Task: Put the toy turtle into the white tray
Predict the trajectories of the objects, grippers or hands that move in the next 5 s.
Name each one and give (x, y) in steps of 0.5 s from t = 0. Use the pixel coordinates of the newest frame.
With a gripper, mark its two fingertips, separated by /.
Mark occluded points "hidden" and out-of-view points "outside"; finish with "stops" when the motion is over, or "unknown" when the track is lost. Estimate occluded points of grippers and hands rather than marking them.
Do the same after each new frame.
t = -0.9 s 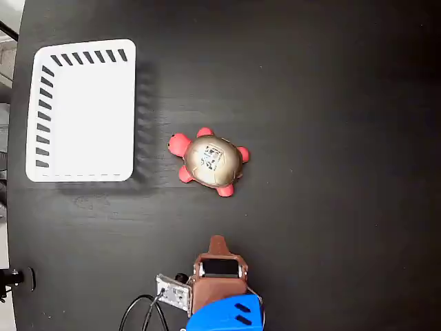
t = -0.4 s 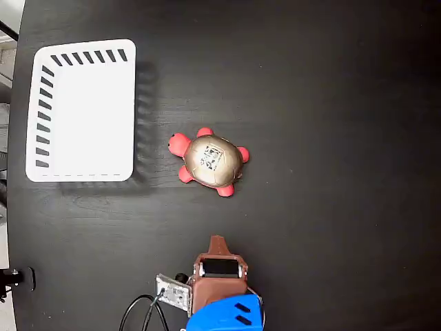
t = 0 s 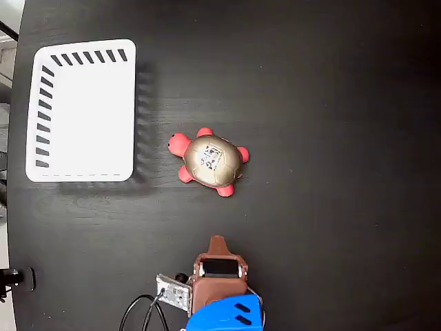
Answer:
brown gripper on blue arm: (217, 236)/(217, 239) (216, 235)/(216, 238) (216, 228)/(216, 231) (216, 198)/(215, 203) (218, 162)/(211, 183) (222, 133)/(204, 182) (225, 128)/(203, 185) (225, 128)/(203, 186) (222, 136)/(203, 187) (219, 142)/(204, 188) (211, 131)/(199, 179)

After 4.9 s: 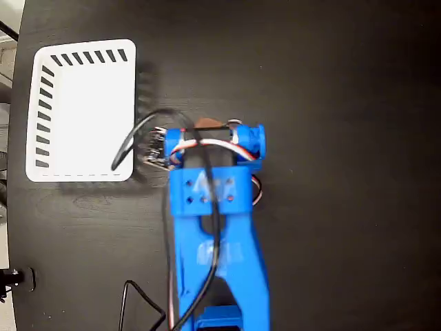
red toy turtle with gold shell: hidden (145, 112) (92, 108) (73, 109) (80, 108) (92, 106) stops
brown gripper on blue arm: (220, 137)/(206, 184) (153, 95)/(154, 143) (83, 86)/(92, 130) (64, 88)/(77, 131) (59, 82)/(76, 134) (55, 73)/(77, 137) (77, 91)/(92, 141) (106, 115)/(111, 145) (180, 151)/(181, 163) (202, 210)/(203, 216) (213, 230)/(213, 233)

